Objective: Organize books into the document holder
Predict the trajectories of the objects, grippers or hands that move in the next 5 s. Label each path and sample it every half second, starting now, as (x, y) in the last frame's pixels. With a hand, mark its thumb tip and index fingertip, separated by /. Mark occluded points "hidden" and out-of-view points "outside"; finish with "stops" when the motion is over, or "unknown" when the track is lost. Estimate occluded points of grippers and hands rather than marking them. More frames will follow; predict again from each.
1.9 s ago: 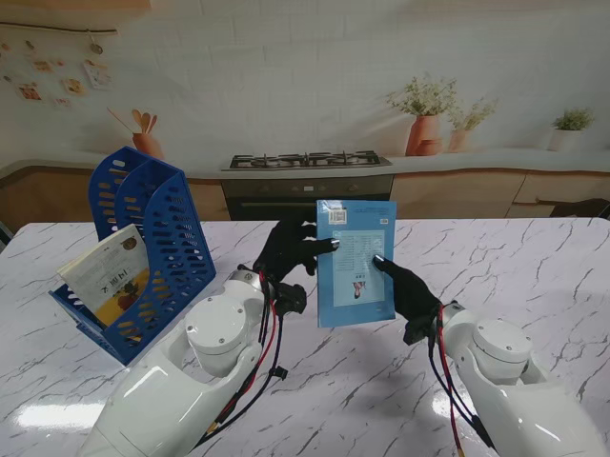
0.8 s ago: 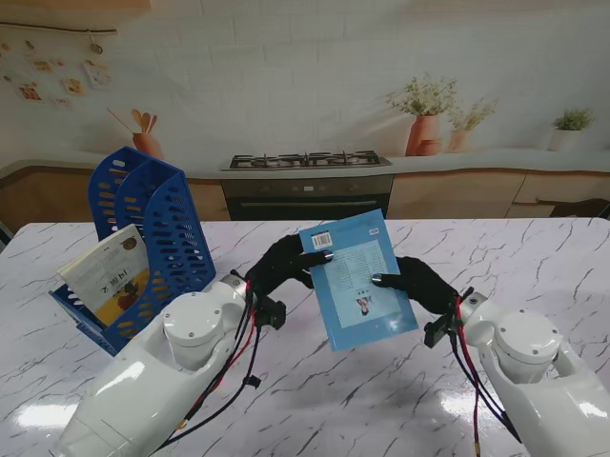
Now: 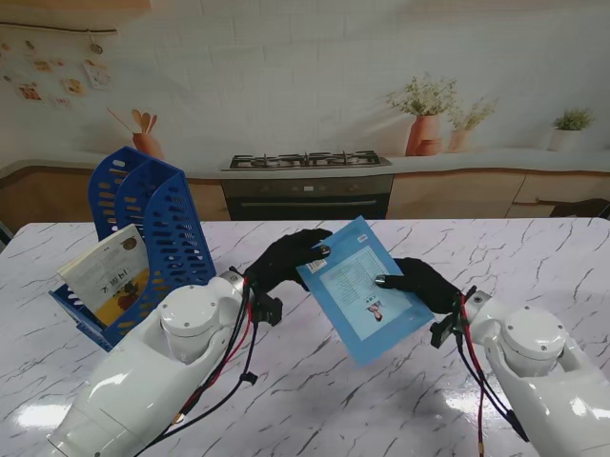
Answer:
blue book: (364, 290) (360, 299) (352, 290) (323, 283) (245, 274) (174, 268) (114, 285) (84, 282) (63, 275) (64, 268) (85, 264)
left robot hand: (328, 250)/(332, 233) (336, 268)/(325, 245) (329, 270)/(317, 235) (302, 261)/(293, 224) (234, 256)/(222, 215) (159, 251)/(142, 211) (102, 268)/(82, 228) (74, 263)/(54, 222) (56, 255)/(38, 214) (60, 247)/(46, 208) (82, 244)/(69, 208)
right robot hand: (376, 280)/(379, 264) (371, 288)/(372, 267) (374, 274)/(371, 257) (396, 244)/(379, 240) (404, 240)/(387, 237) (411, 242)/(394, 239) stops

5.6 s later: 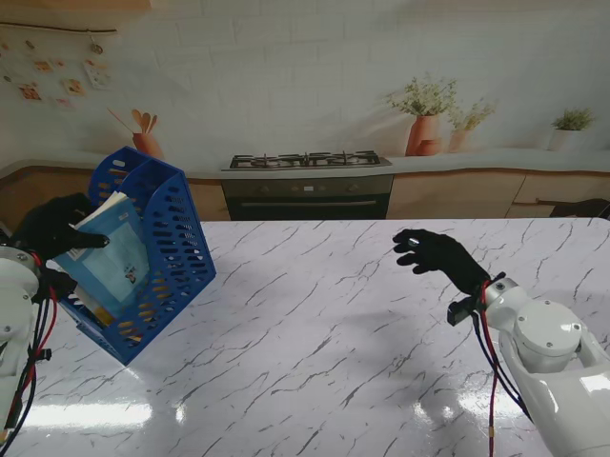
blue book: (110, 260) (120, 271) (126, 276) (128, 283) stops
left robot hand: (108, 241)/(96, 208) (117, 254)/(109, 222) (122, 255)/(114, 228) (126, 251)/(119, 235) (130, 229)/(121, 211) (135, 208)/(123, 186) (148, 189)/(135, 165) (212, 181)/(202, 156) (275, 172)/(270, 147) (294, 218)/(291, 196) (287, 257)/(288, 241)
right robot hand: (410, 241)/(393, 239) (413, 240)/(396, 239) (415, 241)/(398, 239) (418, 241)/(400, 240) (419, 241)/(402, 239) (420, 240)/(403, 239) (420, 239)/(404, 237) (415, 234)/(400, 229) (410, 228)/(396, 222) (398, 235)/(385, 228) (382, 251)/(370, 242)

